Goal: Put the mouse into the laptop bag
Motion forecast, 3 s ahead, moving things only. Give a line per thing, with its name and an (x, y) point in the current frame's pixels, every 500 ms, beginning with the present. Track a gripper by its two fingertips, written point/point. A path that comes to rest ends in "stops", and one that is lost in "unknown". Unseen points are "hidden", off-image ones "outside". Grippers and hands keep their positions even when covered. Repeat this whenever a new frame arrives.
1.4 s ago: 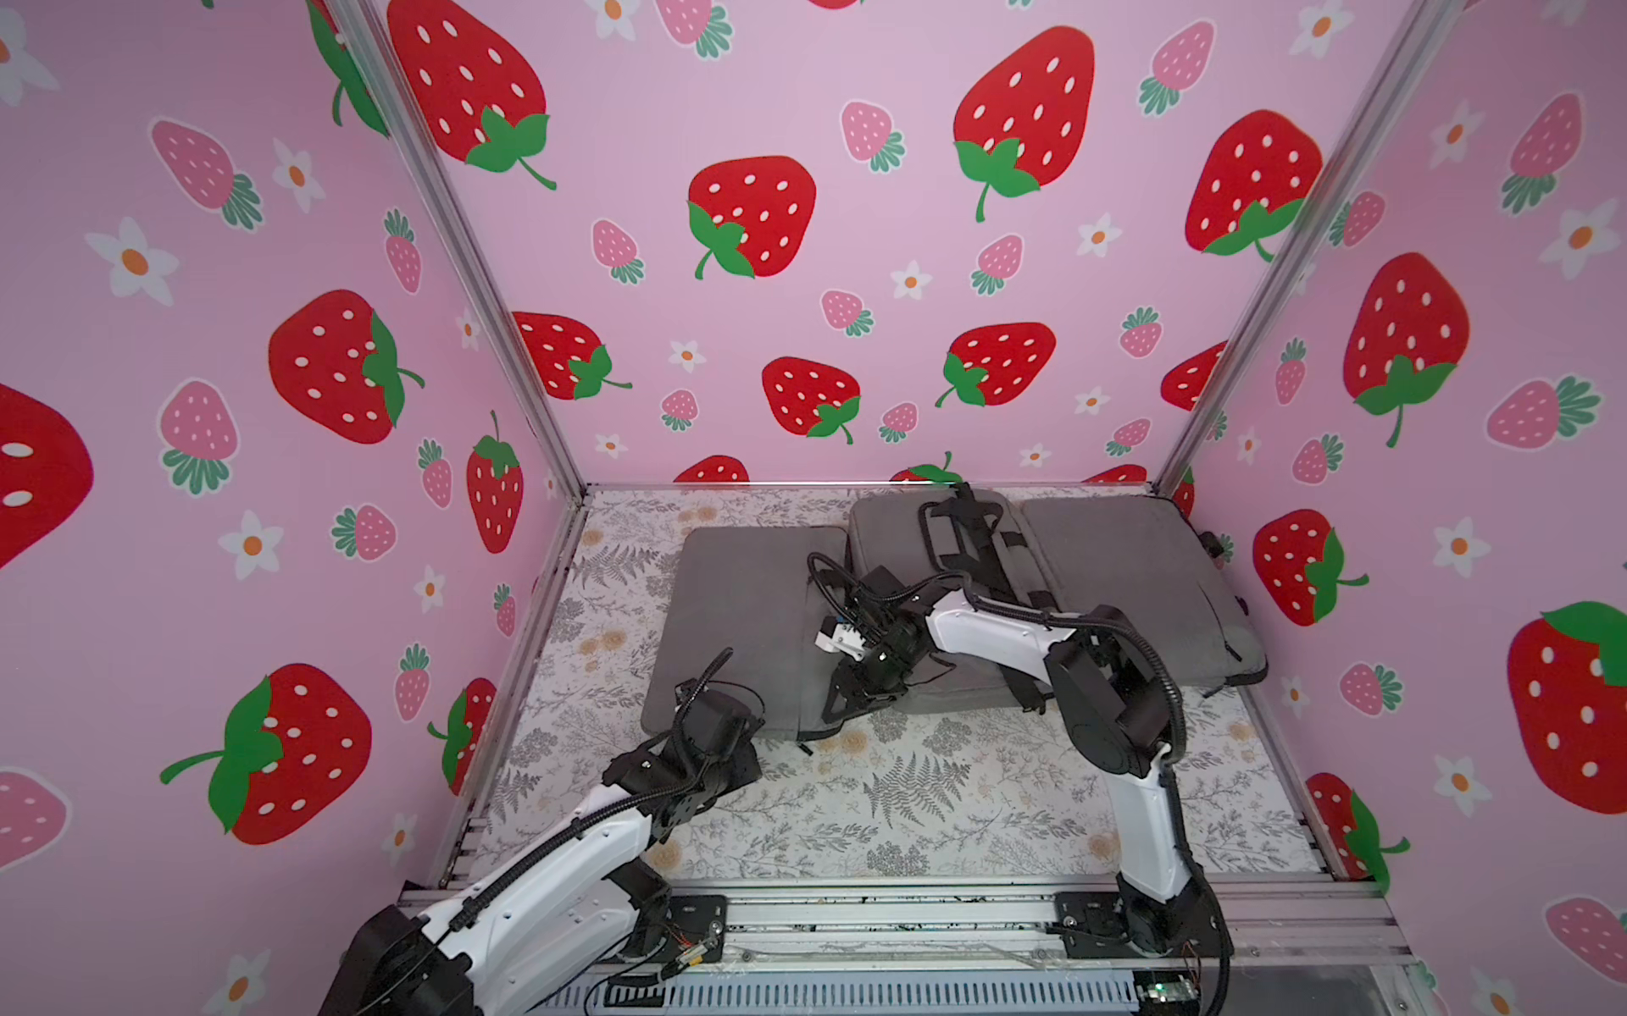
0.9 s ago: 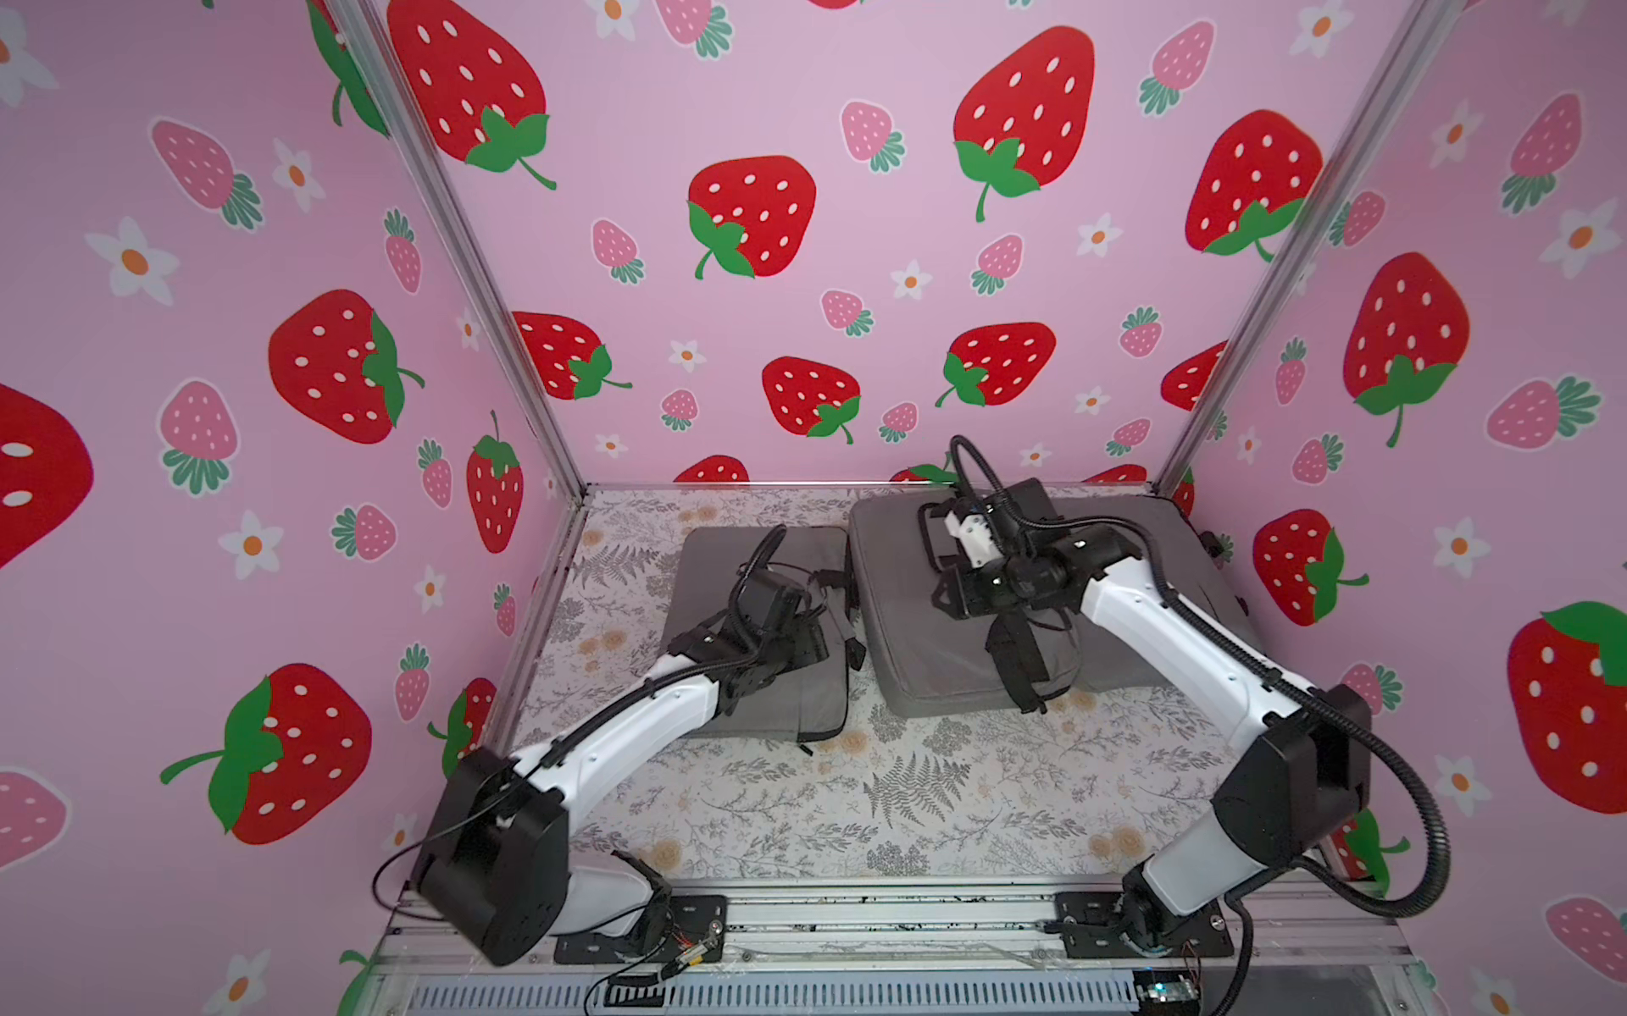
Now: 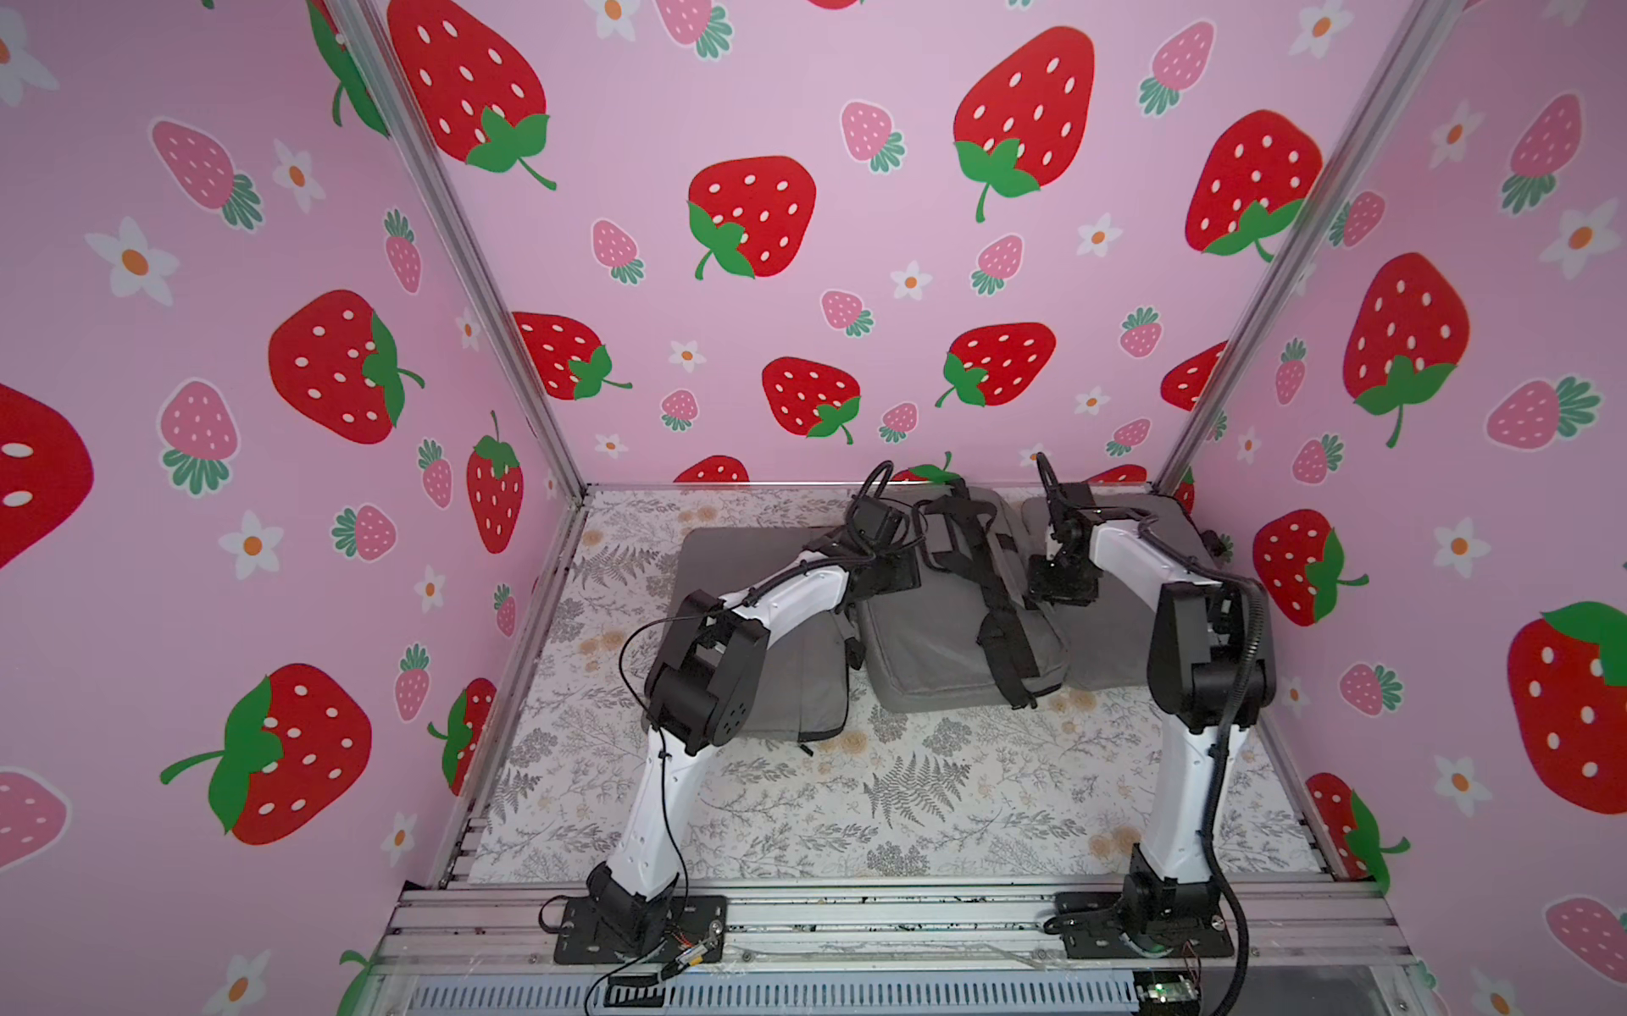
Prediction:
gray laptop sleeve: (750, 630) (651, 645) stops
gray laptop bag with black straps: (948, 597) (864, 597) (915, 610) (915, 610) (905, 610) (896, 610) (890, 610)
gray laptop sleeve: (1139, 589) (1139, 589) (1139, 589) (1139, 589) (1112, 588) (1086, 587) (1070, 587)
robot's left gripper: (879, 580)/(914, 573) (792, 580)/(823, 565) (832, 598)/(872, 586) (798, 598)/(841, 581) (787, 621)/(830, 603) (752, 623)/(810, 607) (676, 619)/(739, 612)
robot's right gripper: (1027, 598)/(1053, 603) (939, 606)/(963, 609) (1042, 586)/(1075, 586) (1054, 599)/(1054, 599) (994, 605)/(1011, 604) (1024, 573)/(1091, 576) (1089, 616)/(1157, 627)

